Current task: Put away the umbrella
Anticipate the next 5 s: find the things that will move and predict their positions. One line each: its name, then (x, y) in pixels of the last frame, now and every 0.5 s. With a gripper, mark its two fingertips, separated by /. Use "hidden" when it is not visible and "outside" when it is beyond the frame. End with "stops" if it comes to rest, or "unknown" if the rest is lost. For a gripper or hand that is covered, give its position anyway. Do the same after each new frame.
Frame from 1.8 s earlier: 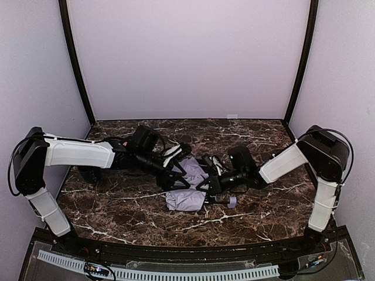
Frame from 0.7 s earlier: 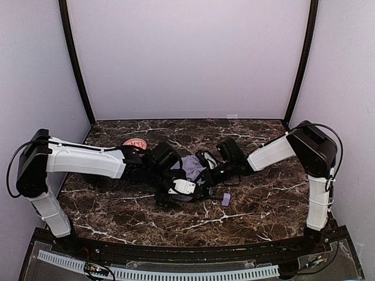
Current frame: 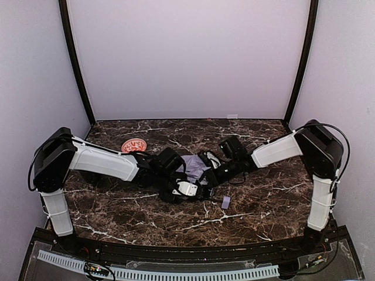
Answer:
lavender folding umbrella: (193, 180) (197, 175) (195, 179) (195, 178) (195, 178) (194, 176) (195, 149) (200, 119) (203, 108) (204, 110) (204, 139)
robot's left gripper: (185, 184)/(180, 200) (186, 186)/(185, 194) (187, 192)/(187, 197) (186, 192)/(188, 199) (184, 168)/(188, 181) (173, 167)/(178, 180) (162, 145)/(169, 160) (154, 144)/(158, 161) (173, 164)/(171, 191) (179, 182)/(179, 183) (178, 171)/(178, 171)
robot's right gripper: (198, 185)/(202, 184) (218, 174)/(227, 171) (214, 187)/(220, 175) (212, 200)/(216, 182) (212, 195)/(215, 180) (209, 196)/(210, 188) (215, 181)/(215, 180) (226, 120)/(226, 119) (229, 111)/(229, 111) (230, 113)/(230, 112) (231, 156)/(231, 155)

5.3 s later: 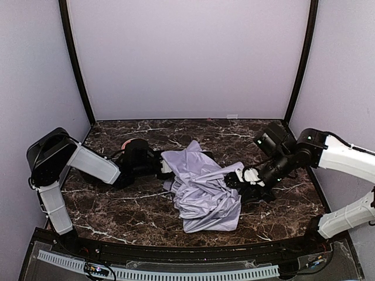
lavender folding umbrella: (204, 190) (196, 201) (193, 209) (193, 208) (193, 207) (194, 205) (197, 202) (199, 200) (198, 197) (198, 193) (196, 192)
robot's left gripper: (182, 161)/(182, 161) (193, 150)/(193, 150) (191, 148)/(192, 159) (175, 105)/(188, 125) (186, 180)/(183, 212) (186, 210)/(179, 237) (190, 214)/(188, 222) (189, 213)/(189, 217) (190, 214)/(190, 215) (190, 210)/(190, 213) (180, 186)/(178, 202)
robot's right gripper: (237, 204)/(236, 203) (226, 222)/(225, 221) (220, 234)/(220, 233) (219, 231)/(219, 231) (216, 229)/(216, 229) (216, 229)/(216, 229) (213, 221)/(213, 210) (220, 210)/(221, 185) (207, 228)/(204, 202) (203, 210)/(203, 210) (199, 211)/(199, 211)

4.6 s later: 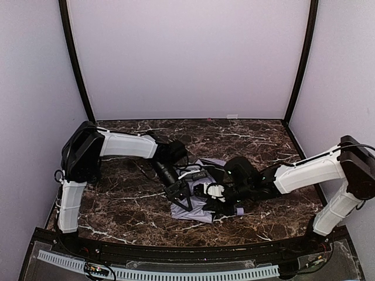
lavender folding umbrella: (198, 192) (195, 192) (193, 191) (193, 189) (191, 186) (191, 185) (190, 184) (190, 182) (187, 183) (185, 185) (189, 187)
robot's left gripper: (191, 204)/(190, 209) (176, 181)/(173, 203) (186, 190)/(182, 214) (187, 200)/(186, 206) (184, 199)/(184, 199) (184, 197)/(184, 197) (184, 197)/(184, 197) (181, 189)/(183, 190) (170, 177)/(170, 195) (176, 192)/(172, 215) (180, 199)/(179, 209)
robot's right gripper: (203, 209)/(203, 208) (199, 209)/(199, 209) (197, 206)/(197, 206) (198, 200)/(198, 199) (211, 181)/(214, 175) (195, 212)/(196, 191) (190, 203)/(189, 191) (192, 200)/(192, 195) (191, 201)/(191, 197) (188, 203)/(189, 201) (191, 200)/(193, 198)

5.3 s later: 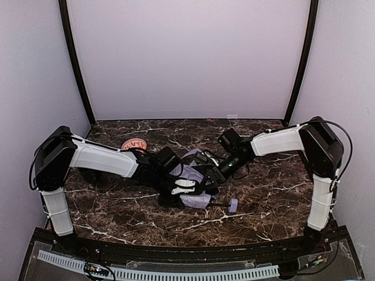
lavender folding umbrella: (192, 186) (192, 187) (192, 188) (190, 189) (188, 190) (189, 188) (190, 193) (193, 193) (194, 196) (192, 198) (186, 200)
robot's left gripper: (183, 200)/(182, 208) (183, 201)/(183, 207) (182, 205)/(181, 207) (181, 204)/(181, 206) (172, 177)/(172, 189) (174, 182)/(172, 201) (181, 191)/(177, 210) (185, 195)/(183, 206) (187, 194)/(186, 203) (185, 202)/(184, 207) (184, 204)/(183, 208)
robot's right gripper: (200, 189)/(203, 187) (212, 187)/(216, 174) (195, 211)/(195, 192) (192, 206)/(193, 195) (192, 206)/(193, 198) (193, 201)/(194, 197) (193, 205)/(194, 203) (196, 200)/(198, 199) (211, 175)/(216, 170) (199, 213)/(198, 193) (194, 214)/(193, 198)

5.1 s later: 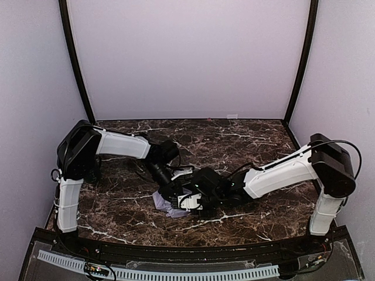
lavender folding umbrella: (184, 201) (188, 196) (191, 192) (194, 189) (197, 189) (200, 194) (195, 196) (186, 197) (187, 192) (188, 192) (190, 194)
robot's left gripper: (183, 204)/(183, 208) (167, 174)/(173, 181) (162, 189)/(168, 194) (172, 193)/(172, 193) (190, 185)/(190, 185) (193, 192)/(194, 192) (199, 188)/(200, 190) (192, 171)/(195, 177) (165, 146)/(168, 158) (178, 188)/(173, 209) (181, 190)/(178, 205)
robot's right gripper: (193, 210)/(193, 202) (200, 205)/(200, 198) (200, 204)/(200, 198) (200, 204)/(199, 197) (202, 196)/(201, 189) (203, 202)/(203, 196) (192, 209)/(192, 202) (188, 208)/(188, 201) (187, 201)/(189, 197) (186, 203)/(187, 201) (188, 202)/(190, 200)

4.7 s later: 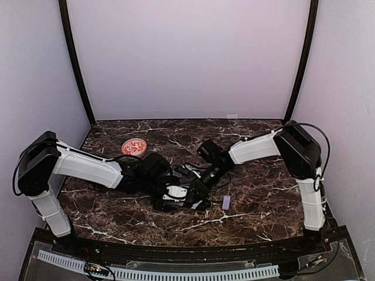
lavender folding umbrella: (189, 194) (192, 195) (192, 195) (191, 196) (191, 194) (196, 185) (203, 153) (202, 133) (200, 120) stops
robot's left gripper: (181, 188)/(176, 209) (183, 195)/(182, 203) (183, 195)/(182, 202) (183, 198)/(180, 205) (181, 196)/(180, 203) (172, 174)/(171, 190) (168, 151)/(171, 169) (178, 148)/(181, 169) (166, 135)/(169, 153) (166, 118)/(173, 129) (174, 124)/(174, 124)
robot's right gripper: (187, 203)/(188, 201) (194, 195)/(199, 191) (208, 206)/(210, 185) (195, 211)/(197, 186) (191, 203)/(192, 194) (194, 197)/(195, 189) (211, 152)/(215, 144) (209, 137)/(212, 127) (211, 124)/(215, 115) (212, 128)/(215, 118) (210, 125)/(214, 116)

